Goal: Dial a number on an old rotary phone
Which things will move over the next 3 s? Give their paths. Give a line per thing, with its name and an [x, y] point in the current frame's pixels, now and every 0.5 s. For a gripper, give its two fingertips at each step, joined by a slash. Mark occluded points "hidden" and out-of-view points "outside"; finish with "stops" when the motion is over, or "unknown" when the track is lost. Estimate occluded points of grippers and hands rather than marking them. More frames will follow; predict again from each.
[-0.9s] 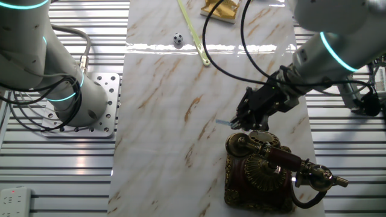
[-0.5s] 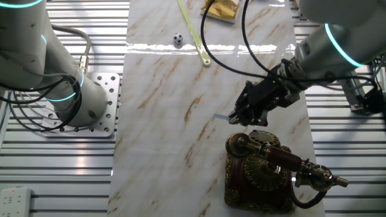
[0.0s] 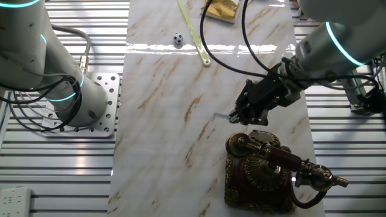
thin light-blue stylus: [232, 118] [231, 116] [232, 105] [234, 96] [235, 92] stops
gripper: [232, 118]/[232, 120] [231, 116]/[231, 118] [228, 105]/[228, 107] [233, 93]/[232, 95] stops

